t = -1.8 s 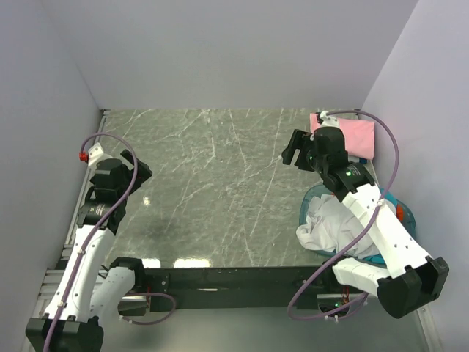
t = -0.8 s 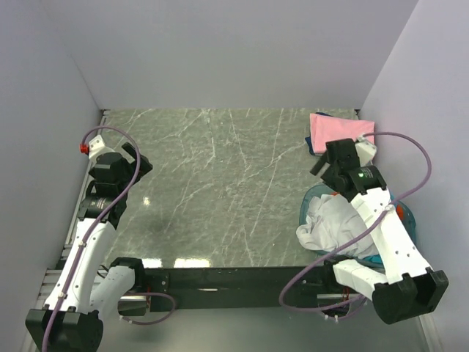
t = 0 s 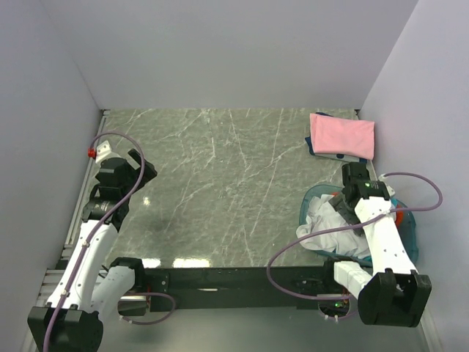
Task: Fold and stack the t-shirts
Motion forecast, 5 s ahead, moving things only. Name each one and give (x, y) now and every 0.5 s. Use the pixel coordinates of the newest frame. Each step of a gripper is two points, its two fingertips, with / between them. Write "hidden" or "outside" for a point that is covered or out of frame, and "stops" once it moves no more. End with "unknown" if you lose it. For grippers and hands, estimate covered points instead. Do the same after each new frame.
white t-shirt: (344, 226) (342, 221) (342, 204) (339, 153) (254, 133) (208, 159) (203, 171) stops
robot's left gripper: (130, 179)/(151, 165) (131, 180)/(151, 165) (132, 180)/(152, 165) (130, 176)/(150, 161) (121, 176)/(140, 158) (127, 183)/(145, 166) (152, 202)/(168, 187) (161, 212)/(175, 198) (165, 212)/(177, 200) (171, 208)/(175, 204) (168, 188)/(168, 188)
robot's right gripper: (339, 211)/(357, 232) (349, 220)/(349, 220) (371, 169)/(371, 169) (364, 107)/(364, 107) (256, 82)/(257, 82) (242, 154)/(260, 156) (249, 174)/(260, 176) (251, 178)/(262, 181) (251, 172)/(262, 176) (251, 171)/(258, 173) (257, 158)/(257, 158)

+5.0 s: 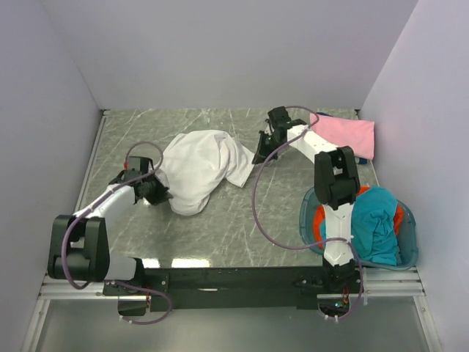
white t-shirt: (203, 169) (206, 159) (210, 166) (215, 186) stops
robot's left gripper: (171, 196)/(171, 196) (136, 134)/(136, 134) (128, 131)/(135, 122) (148, 168)/(159, 158) (162, 208)/(171, 200) (162, 215)/(168, 209) (163, 217)/(167, 213) (165, 216)/(166, 215) (159, 187)/(159, 187) (148, 184)/(148, 184) (147, 186)/(147, 186)
robot's right gripper: (254, 162)/(254, 162) (284, 118)/(284, 118) (289, 108)/(289, 108) (276, 160)/(283, 163) (274, 167)/(281, 170) (274, 170)/(280, 174) (273, 171)/(280, 174) (273, 171)/(280, 174) (274, 166)/(281, 169) (276, 158)/(283, 160) (277, 162)/(282, 163)

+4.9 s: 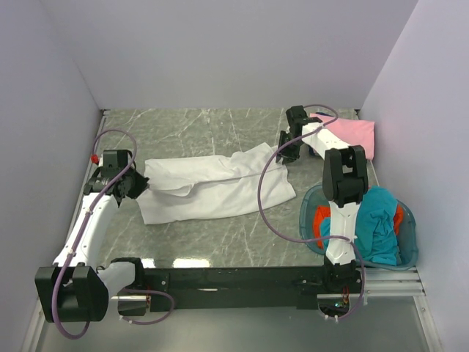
white t-shirt: (215, 186) (215, 186) (215, 186) (215, 186) (217, 178) (218, 179) (214, 196) (210, 199) stops
robot's left gripper: (147, 185)/(147, 185) (148, 188)/(148, 188) (148, 188)/(148, 188) (145, 187)/(145, 187) (126, 156)/(126, 156) (112, 150)/(112, 150) (127, 188)/(127, 188) (132, 189)/(132, 189) stops
robot's right gripper: (277, 162)/(282, 163) (277, 163)/(281, 164) (278, 166)/(281, 166) (280, 159)/(280, 159) (285, 126)/(285, 126) (296, 134)/(296, 134) (291, 201)/(293, 201) (276, 208)/(280, 209) (275, 212)/(280, 212) (273, 214)/(278, 215) (276, 217)/(276, 217)

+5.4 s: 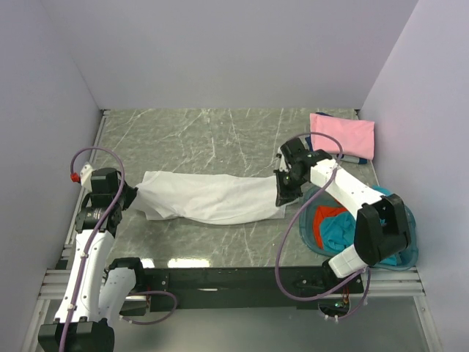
white t-shirt: (210, 197) (215, 189) (201, 154) (190, 158) (205, 177) (190, 115) (187, 138) (206, 180) (194, 187) (189, 186) (189, 186)
robot's left gripper: (133, 189)/(133, 189) (121, 160)/(121, 160) (70, 99)/(70, 99) (24, 86)/(24, 86) (118, 83)/(118, 83) (92, 76)/(92, 76) (22, 81)/(22, 81) (124, 75)/(126, 74) (147, 124)/(161, 112) (144, 170)/(160, 157) (143, 189)/(159, 176)
robot's right gripper: (277, 205)/(277, 205) (287, 154)/(287, 154) (312, 106)/(312, 106) (334, 83)/(334, 83) (289, 101)/(289, 101) (298, 85)/(298, 85) (337, 65)/(337, 65) (278, 84)/(278, 84) (265, 123)/(280, 126) (251, 146)/(266, 147) (241, 171)/(255, 171)

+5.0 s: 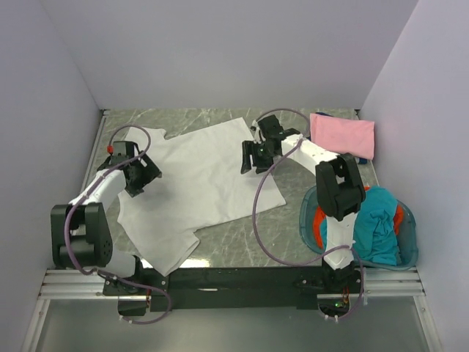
white t-shirt: (189, 186) (189, 183) (192, 172) (194, 166) stops
robot's left gripper: (143, 190)/(159, 176) (145, 187)/(162, 175) (149, 167)/(164, 157) (155, 154)/(171, 146) (149, 147)/(166, 137) (139, 201)/(151, 189) (140, 217)/(149, 203) (140, 218)/(148, 204) (139, 218)/(147, 205) (140, 220)/(146, 209) (139, 229)/(143, 220)
robot's right gripper: (242, 173)/(256, 173) (245, 179)/(259, 179) (250, 172)/(265, 172) (252, 169)/(266, 170) (252, 159)/(266, 160) (267, 184)/(279, 185) (273, 194)/(280, 194) (274, 196)/(280, 196) (274, 199)/(279, 200) (275, 201)/(275, 201) (275, 201)/(275, 201)

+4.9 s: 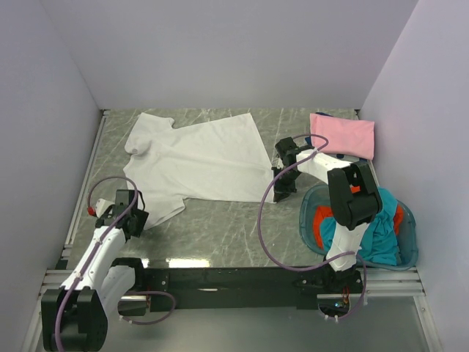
robot's left gripper: (140, 227)/(143, 218) (140, 231)/(143, 222) (144, 224)/(144, 223) (141, 217)/(141, 217) (131, 220)/(131, 220) (130, 227)/(130, 227) (137, 198)/(137, 198) (137, 169)/(137, 169) (141, 153)/(141, 153) (142, 146)/(142, 146) (141, 145)/(141, 145)
robot's right gripper: (275, 201)/(275, 201) (275, 201)/(275, 201) (275, 201)/(275, 201) (276, 203)/(276, 203) (277, 206)/(277, 206) (278, 206)/(278, 206) (273, 188)/(273, 188) (269, 175)/(269, 175) (269, 165)/(269, 165) stops

